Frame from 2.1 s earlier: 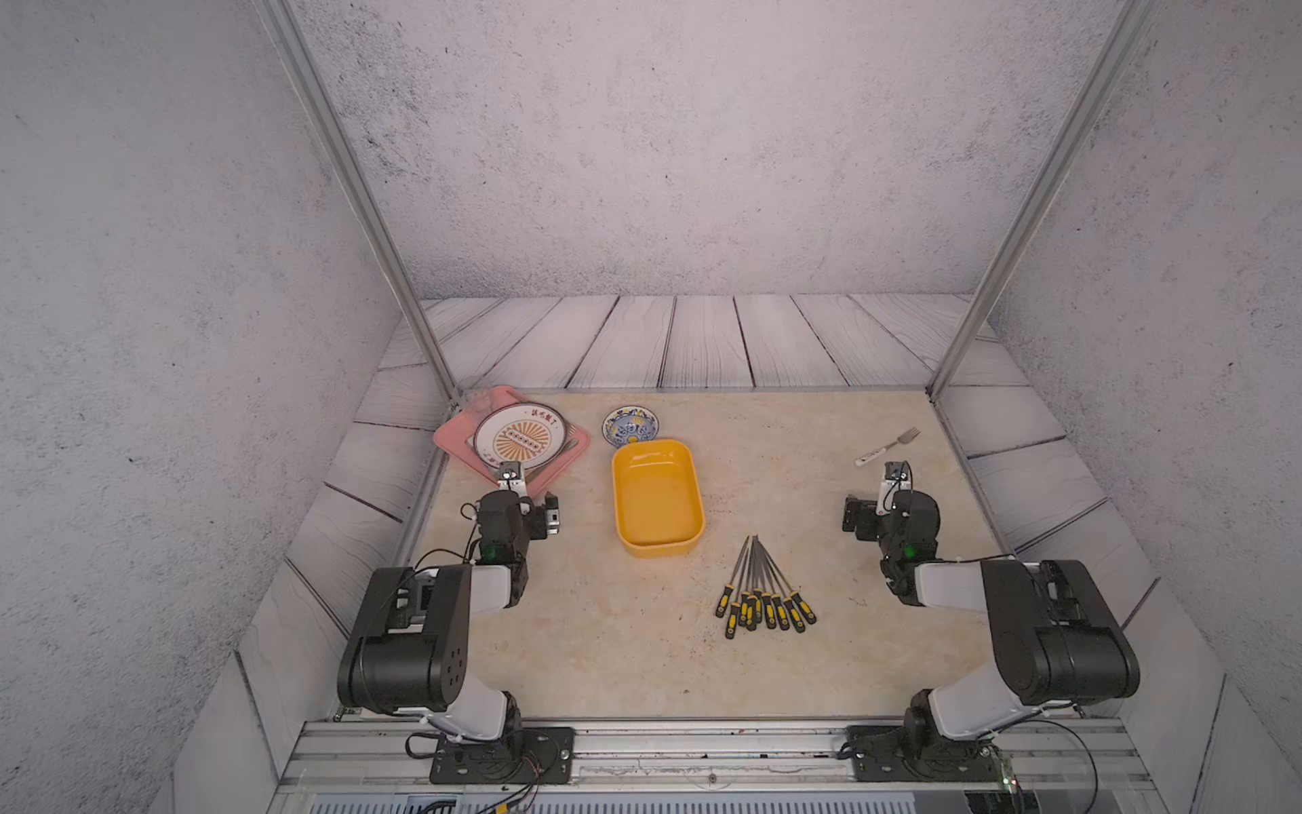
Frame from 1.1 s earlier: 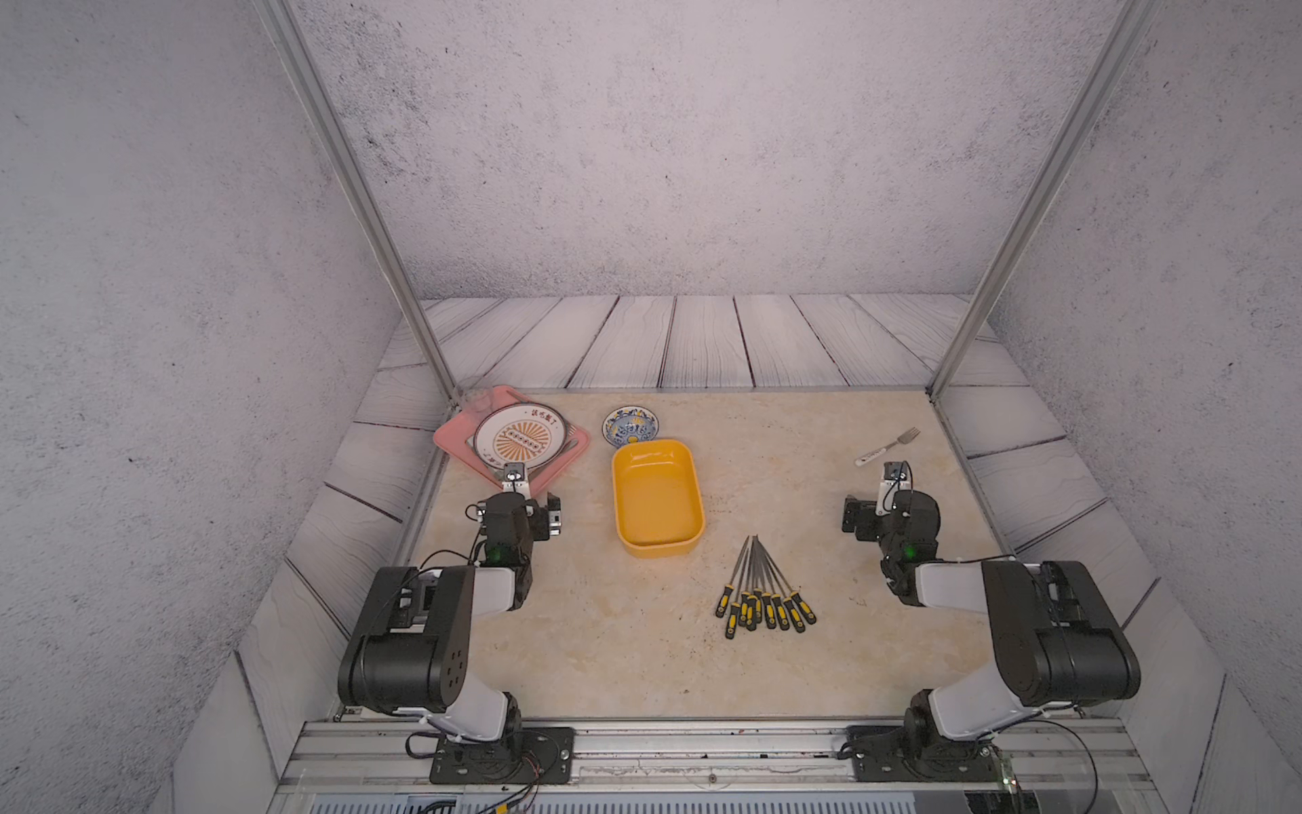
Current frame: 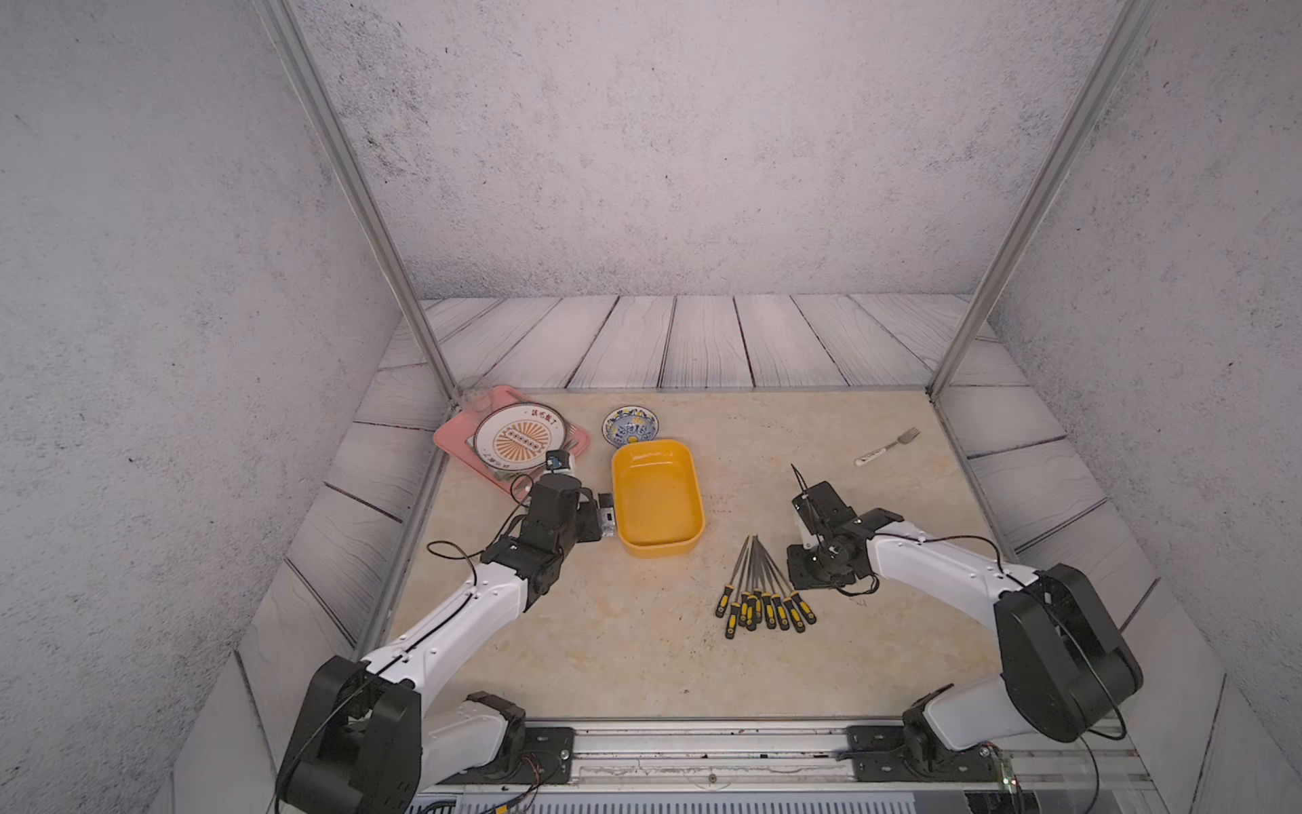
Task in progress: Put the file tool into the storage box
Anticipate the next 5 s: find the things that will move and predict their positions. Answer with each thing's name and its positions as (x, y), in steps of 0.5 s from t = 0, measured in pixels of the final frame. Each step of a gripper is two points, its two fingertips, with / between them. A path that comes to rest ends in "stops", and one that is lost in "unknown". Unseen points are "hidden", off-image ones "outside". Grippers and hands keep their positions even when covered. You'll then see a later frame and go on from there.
file with black and yellow handle: (787, 582) (800, 588) (761, 543) (728, 505) (725, 508) (723, 513) (725, 514) (726, 511) (691, 477) (679, 491) (677, 504)
robot's left gripper: (557, 505)/(608, 500) (551, 505)/(603, 499) (577, 511)/(624, 507) (659, 502)/(701, 507) (689, 501)/(728, 508) (672, 492)/(714, 503) (708, 498)/(744, 508) (735, 499)/(737, 499) (685, 457)/(687, 457) (681, 496)/(691, 495) (671, 504)/(691, 502)
robot's right gripper: (790, 578)/(810, 578) (803, 618)/(822, 616) (790, 597)/(795, 597) (727, 540)/(731, 539) (725, 545)/(729, 544) (725, 550)/(728, 549) (727, 552)/(730, 551) (723, 549)/(732, 547) (730, 547)/(743, 542) (746, 562)/(762, 558) (760, 584)/(773, 581)

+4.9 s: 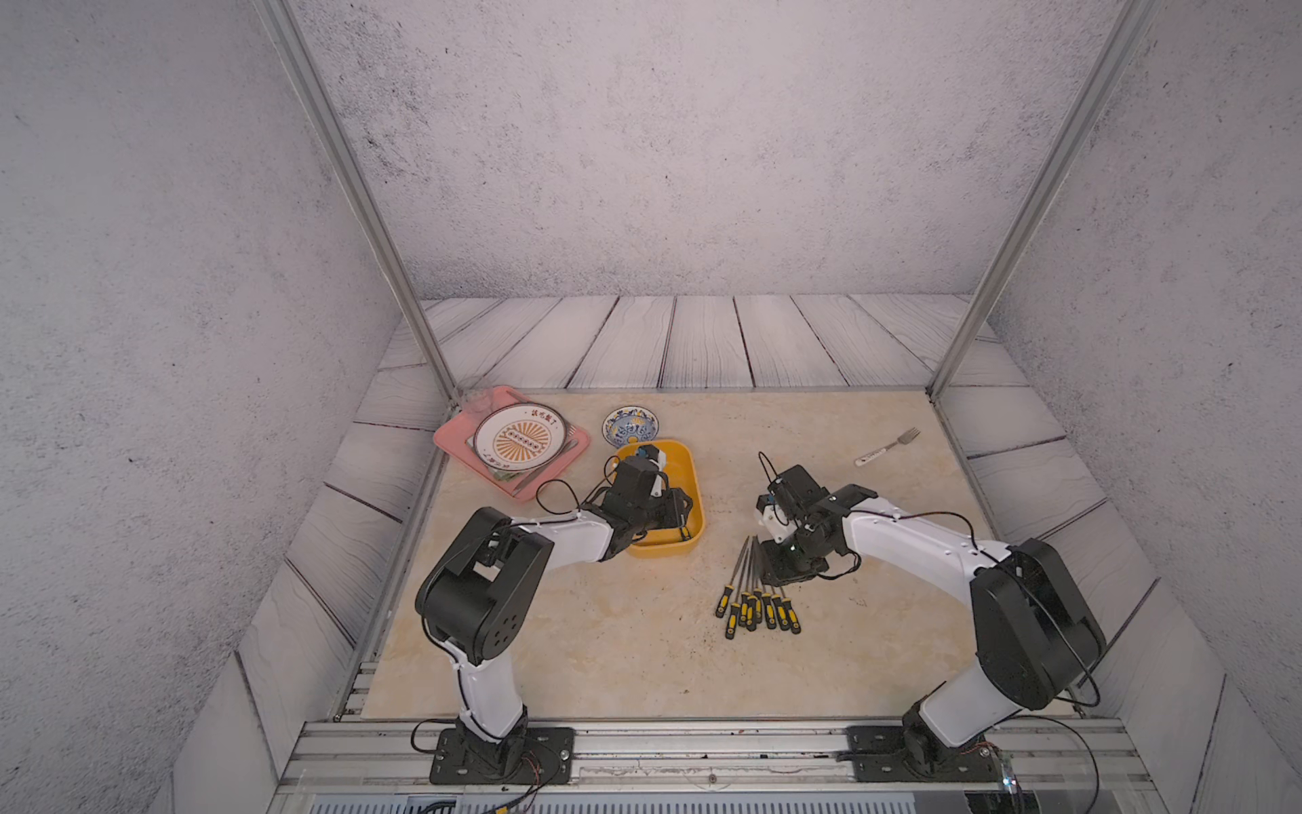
file with black and yellow handle: (753, 584) (752, 585) (746, 590) (748, 585) (755, 572) (729, 538) (715, 522) (683, 482) (671, 490) (670, 502) (669, 504)
robot's left gripper: (672, 504)/(692, 502) (668, 516)/(689, 513) (656, 515)/(680, 513) (656, 514)/(679, 512) (662, 514)/(686, 512) (701, 507)/(723, 507) (731, 507)/(733, 507) (690, 460)/(692, 460) (669, 491)/(681, 491) (663, 493)/(682, 492) (649, 510)/(668, 508)
robot's right gripper: (762, 581)/(775, 578) (748, 600)/(762, 596) (740, 617)/(753, 612) (745, 622)/(759, 617) (761, 602)/(767, 599) (732, 567)/(737, 565) (719, 552)/(725, 549) (726, 549)/(742, 542) (730, 558)/(746, 551) (734, 595)/(753, 586) (728, 612)/(746, 604)

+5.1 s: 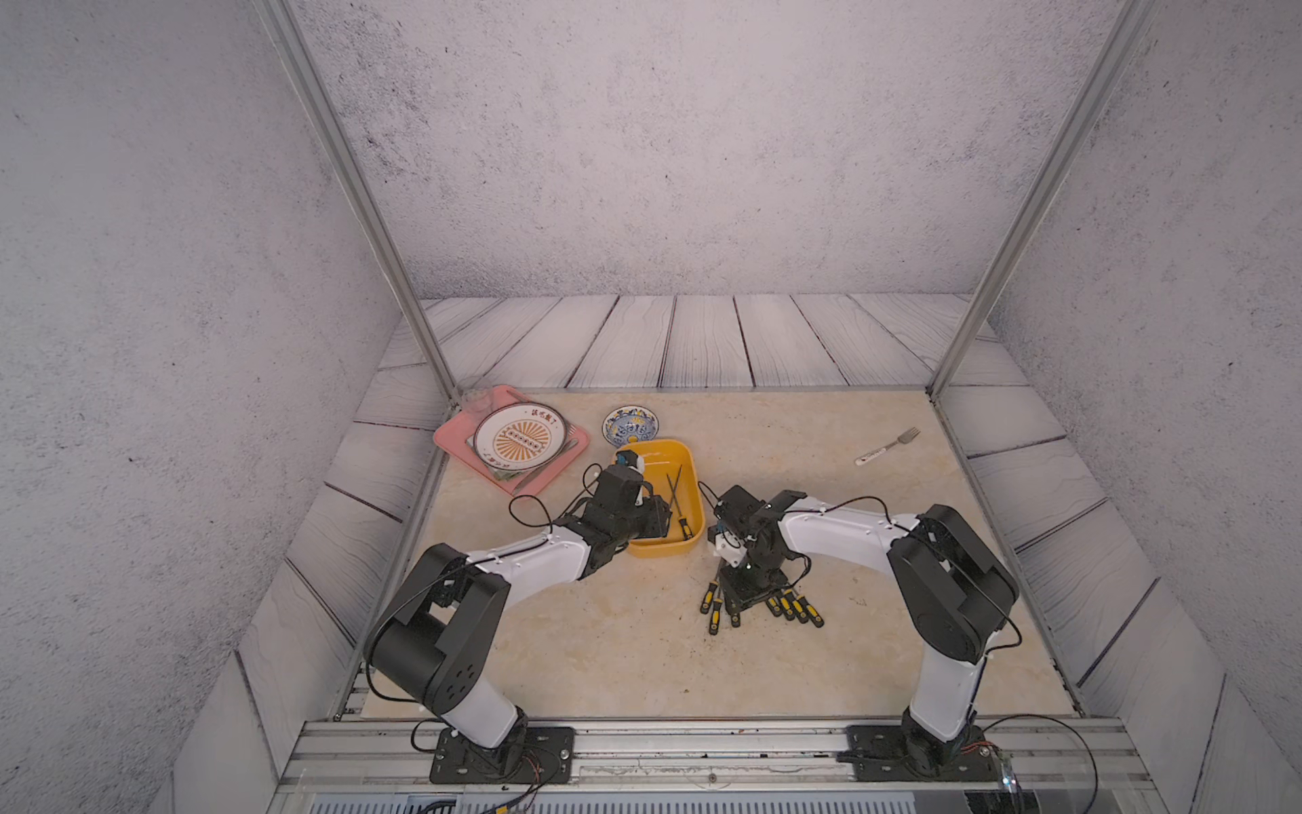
file with black and yellow handle: (732, 584) (732, 578) (732, 539) (718, 519) (704, 506) (667, 494) (673, 503) stops
file with black and yellow handle: (757, 580) (751, 578) (751, 578) (751, 578) (751, 578) (751, 578) (751, 578) (751, 578) (749, 568) (737, 545) (724, 524)
robot's left gripper: (649, 510)/(668, 508) (651, 504)/(674, 502) (698, 504)/(720, 504) (728, 507)/(733, 507) (710, 490)/(711, 490) (670, 486)/(672, 486) (660, 497)/(674, 498) (654, 499)/(670, 499) (657, 499)/(680, 498) (691, 499)/(714, 498) (713, 504)/(729, 503)
robot's right gripper: (730, 612)/(745, 605) (741, 605)/(748, 602) (740, 572)/(746, 570) (729, 552)/(735, 549) (728, 543)/(741, 538) (732, 546)/(746, 541) (742, 567)/(757, 561) (754, 598)/(769, 591) (760, 599)/(763, 597) (742, 571)/(746, 569) (726, 546)/(730, 545)

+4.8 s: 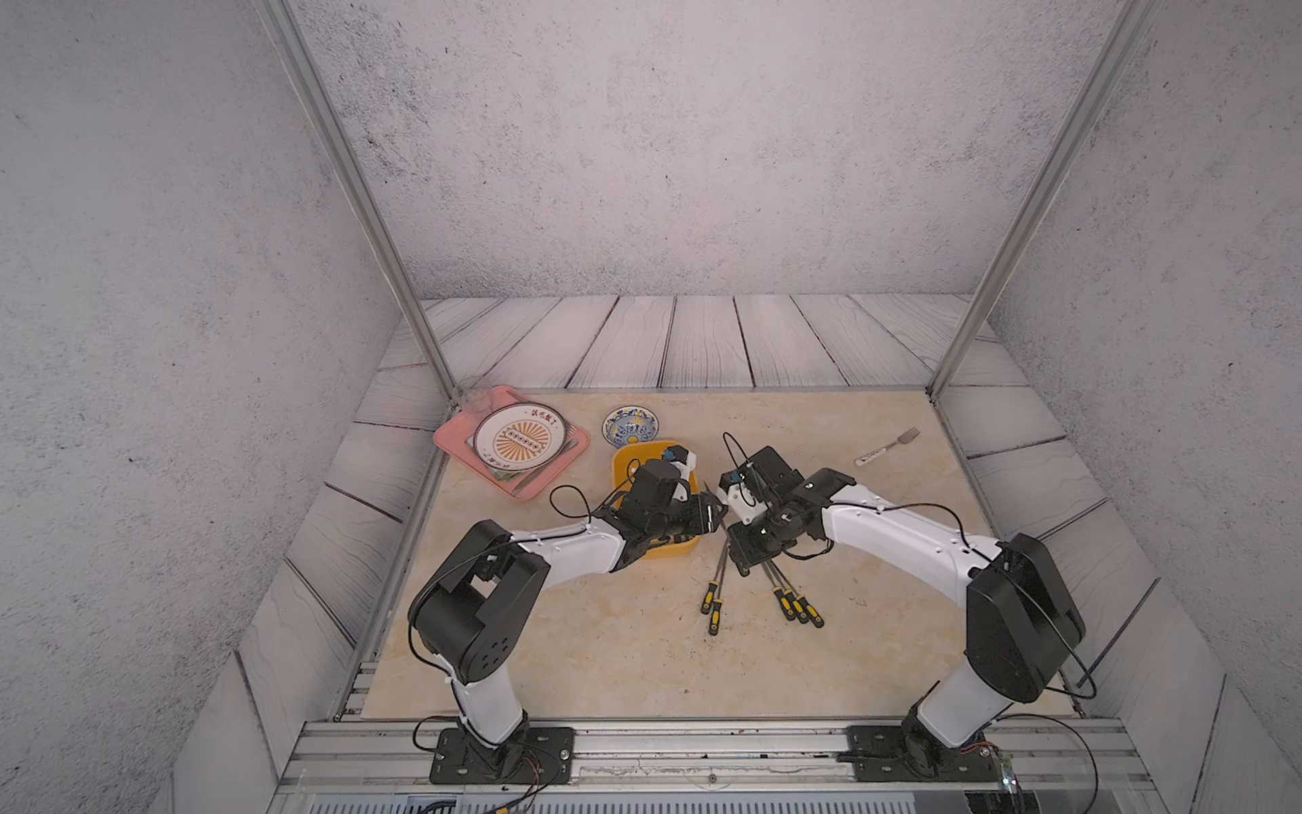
file with black and yellow handle: (726, 529) (717, 512) (663, 468) (652, 488) (649, 496) stops
file with black and yellow handle: (720, 588) (720, 588) (720, 588) (720, 588) (720, 588) (718, 588) (714, 588) (711, 587) (712, 582) (724, 558) (684, 511)
robot's left gripper: (705, 508)/(727, 507) (731, 499)/(732, 499) (679, 463)/(680, 463) (650, 485)/(666, 485) (645, 489)/(664, 488) (644, 492)/(663, 491) (641, 490)/(660, 489) (639, 492)/(658, 492) (639, 497)/(660, 496) (649, 509)/(673, 507) (663, 511)/(686, 508)
robot's right gripper: (733, 556)/(737, 554) (726, 542)/(732, 540) (732, 534)/(747, 529) (728, 548)/(746, 542) (723, 603)/(744, 593) (712, 628)/(732, 616) (711, 624)/(733, 615) (712, 622)/(728, 616) (722, 618)/(729, 616) (728, 591)/(735, 589) (686, 546)/(693, 545)

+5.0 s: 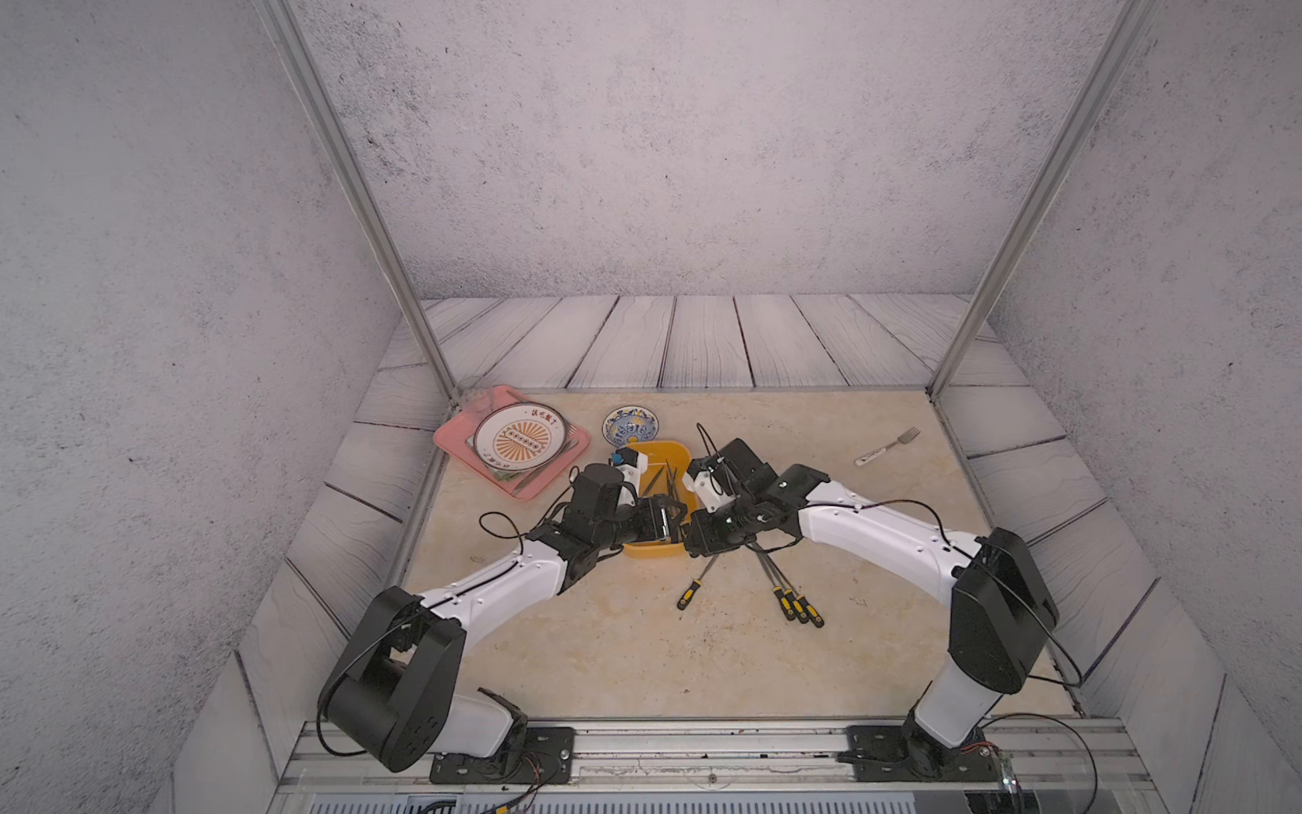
file with black and yellow handle: (684, 511) (672, 494) (659, 487) (651, 508) (652, 512) (646, 520) stops
file with black and yellow handle: (704, 574) (704, 574) (704, 574) (704, 574) (705, 574) (709, 576) (705, 571) (708, 565) (703, 547) (687, 528) (667, 515)
robot's left gripper: (663, 511)/(686, 508) (681, 505)/(682, 505) (663, 494)/(666, 494) (634, 501)/(655, 499) (613, 508)/(635, 505) (613, 514)/(635, 510) (618, 517)/(641, 514) (622, 518)/(646, 514) (658, 526)/(682, 523) (670, 525)/(690, 522) (675, 514)/(676, 514)
robot's right gripper: (686, 546)/(693, 545) (673, 546)/(684, 543) (684, 553)/(701, 550) (686, 578)/(713, 573) (670, 600)/(700, 592) (708, 607)/(731, 601) (710, 604)/(732, 598) (717, 593)/(721, 592) (713, 575)/(719, 574) (680, 561)/(685, 560) (677, 559)/(690, 557)

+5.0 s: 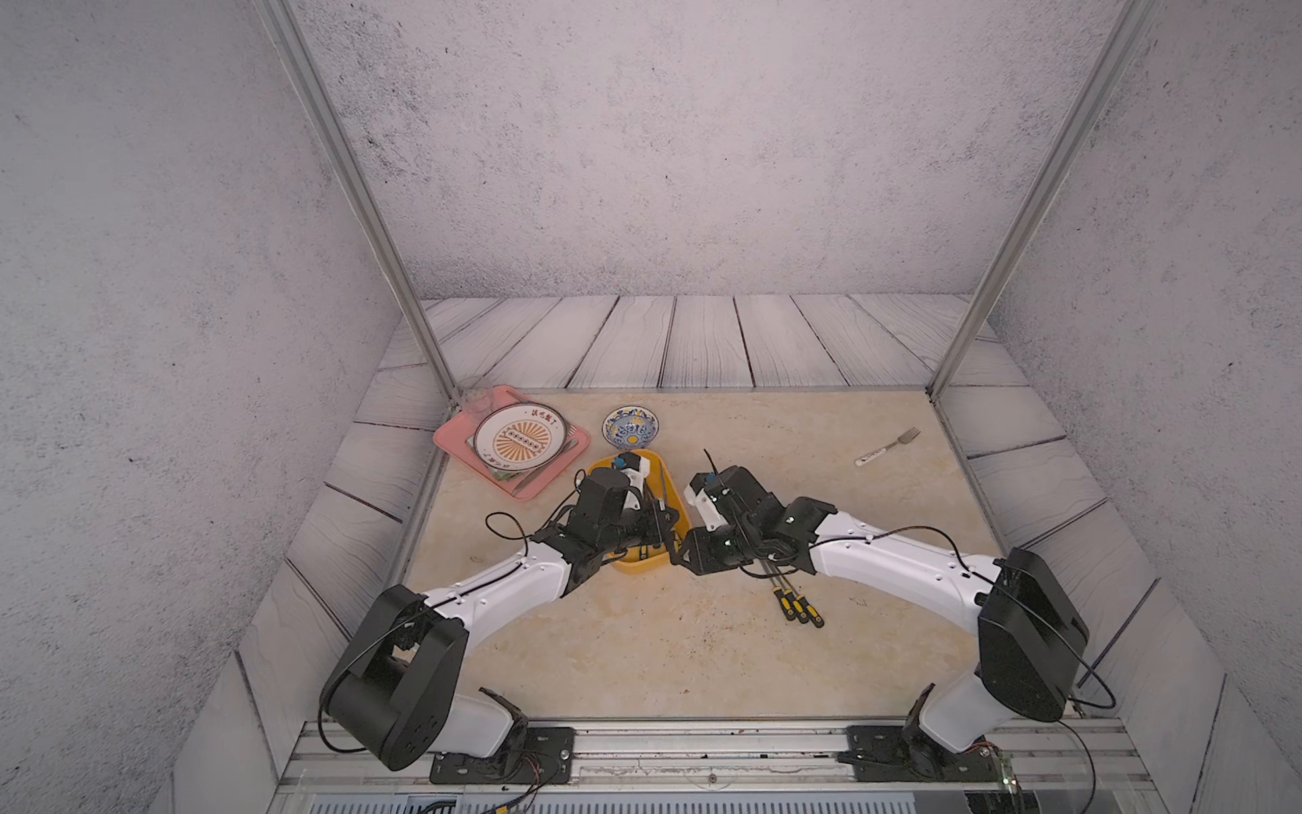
file with black and yellow handle: (667, 515) (643, 519) stops
file with black and yellow handle: (773, 582) (773, 582) (773, 582) (773, 582) (767, 579) (738, 552) (703, 526) (670, 506) (633, 506) (625, 517) (627, 521)
robot's left gripper: (675, 514)/(677, 514) (635, 516)/(649, 514) (623, 511)/(642, 508) (621, 524)/(639, 520) (622, 524)/(642, 520) (661, 519)/(686, 515) (685, 522)/(709, 520) (695, 519)/(696, 519) (643, 486)/(646, 485) (615, 510)/(633, 505) (611, 523)/(629, 518)
robot's right gripper: (677, 559)/(690, 557) (687, 555)/(701, 553) (753, 582)/(772, 580) (772, 598)/(791, 597) (770, 605)/(775, 604) (733, 577)/(738, 578) (696, 549)/(701, 550) (691, 553)/(705, 554) (700, 552)/(717, 554) (739, 565)/(762, 567) (783, 599)/(808, 599)

